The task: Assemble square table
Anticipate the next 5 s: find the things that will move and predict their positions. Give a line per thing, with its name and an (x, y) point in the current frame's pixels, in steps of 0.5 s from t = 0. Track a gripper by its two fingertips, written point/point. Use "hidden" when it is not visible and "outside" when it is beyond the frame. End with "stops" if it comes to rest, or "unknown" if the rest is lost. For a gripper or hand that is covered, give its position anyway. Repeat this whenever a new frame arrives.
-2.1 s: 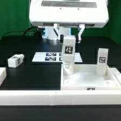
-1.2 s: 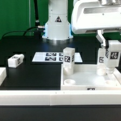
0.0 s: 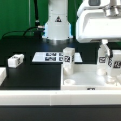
white table leg: (114, 66) (114, 66) (113, 67) (112, 69) (111, 70) stops
gripper: (113, 57)/outside (112, 58)/outside (111, 59)/outside (111, 62)/(120, 61) (108, 62)/outside (104, 55)/outside (104, 52)/outside (101, 57)/outside (100, 57)/outside (97, 65)/outside (104, 65)/(118, 63)

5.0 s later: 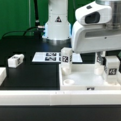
gripper: (104, 65)/(118, 63) (106, 64)/(116, 63) (106, 63)/(116, 64) (108, 62)/(117, 65) (107, 62)/(119, 66) (102, 62)/outside (99, 64)/outside (99, 65)/outside (106, 65)/(116, 63) (106, 64)/(116, 64) (107, 63)/(117, 65)

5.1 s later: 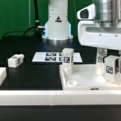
gripper: (108, 63)/(118, 65) (110, 63)/(117, 66) (106, 61)/outside (104, 62)/outside (101, 64)/outside (104, 65)/outside (108, 64)/(119, 64) (107, 64)/(118, 65) (109, 64)/(116, 66) (107, 62)/outside (103, 63)/outside

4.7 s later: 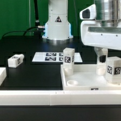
gripper: (105, 62)/outside (103, 63)/outside (103, 65)/outside (102, 66)/outside (109, 65)/(119, 64) (108, 64)/(120, 65) (109, 64)/(118, 66) (111, 64)/(118, 67) (106, 63)/outside (103, 64)/outside (103, 64)/outside

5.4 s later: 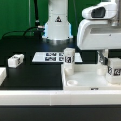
gripper: (108, 65)/outside (109, 65)/(120, 65) (110, 64)/(120, 66) (113, 64)/(119, 66) (107, 63)/outside (103, 64)/outside (103, 66)/outside (107, 66)/outside (109, 66)/(120, 66) (110, 65)/(120, 67) (111, 64)/(120, 68)

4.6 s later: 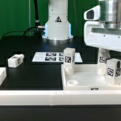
gripper: (111, 65)/(120, 67) (108, 64)/outside (104, 64)/outside (103, 67)/outside (104, 68)/outside (108, 67)/(118, 66) (109, 67)/(120, 67) (111, 66)/(120, 68) (109, 65)/outside (103, 66)/outside (103, 68)/outside

